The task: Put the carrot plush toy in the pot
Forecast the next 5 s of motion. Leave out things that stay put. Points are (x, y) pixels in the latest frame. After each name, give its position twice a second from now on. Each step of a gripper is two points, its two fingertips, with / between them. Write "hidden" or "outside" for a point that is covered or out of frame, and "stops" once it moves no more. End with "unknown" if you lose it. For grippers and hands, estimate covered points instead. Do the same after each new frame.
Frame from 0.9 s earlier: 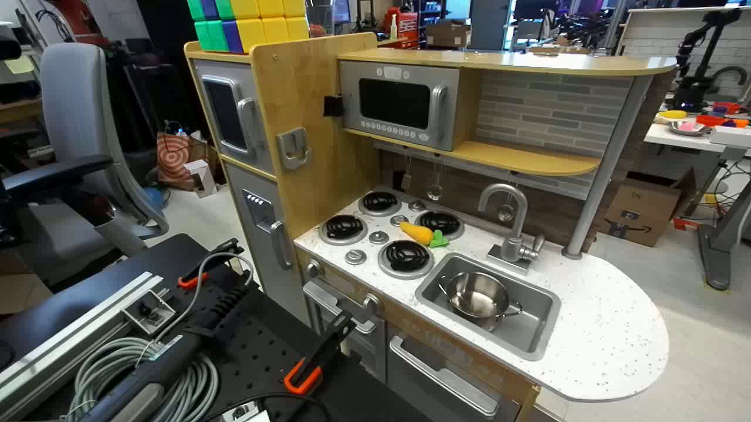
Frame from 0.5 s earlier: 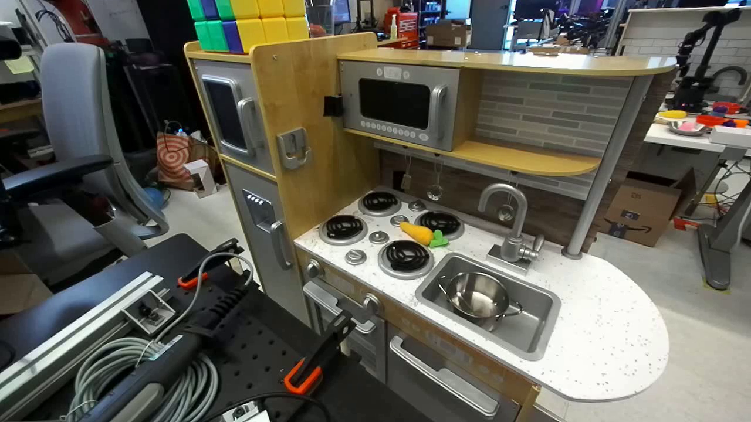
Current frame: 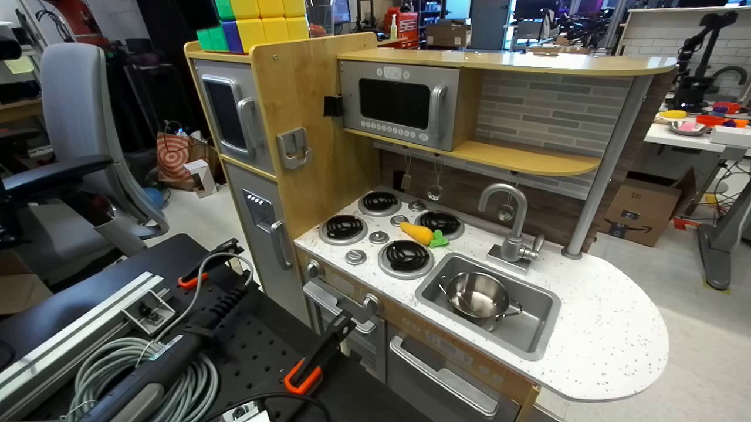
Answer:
gripper: (204, 30)/(197, 28) (308, 124)/(312, 97) (349, 136)/(357, 109) (351, 140)/(371, 110) (382, 183)/(412, 156) (383, 217)/(411, 196) (379, 218)/(406, 198) (385, 244)/(411, 223) (396, 239)/(419, 217) (405, 230)/(428, 208) (405, 236)/(427, 215)

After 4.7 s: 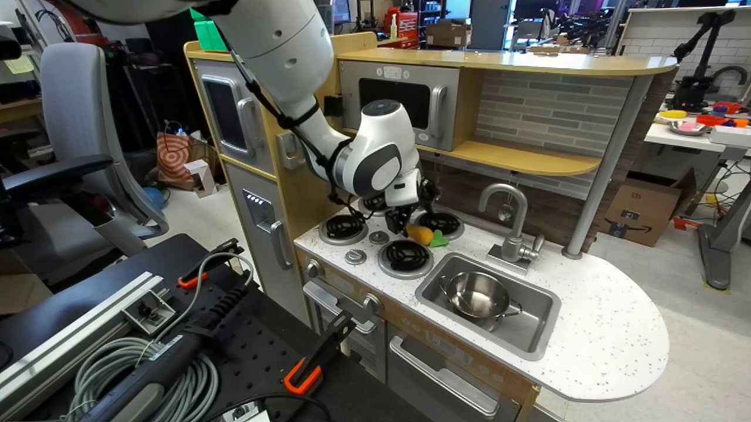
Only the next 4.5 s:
carrot plush toy: (424, 234) (426, 233) (429, 232) (443, 232) (484, 249) (501, 261) (492, 269) (482, 279) (471, 290) (464, 298)
gripper: (406, 233)/(429, 212) (408, 235)/(424, 220) (415, 229)/(418, 225) (430, 222)/(432, 221) (488, 240)/(491, 239) (486, 244)/(489, 244) (481, 254)/(484, 253) (476, 257)/(484, 257) (450, 265)/(483, 264) (439, 259)/(479, 255)

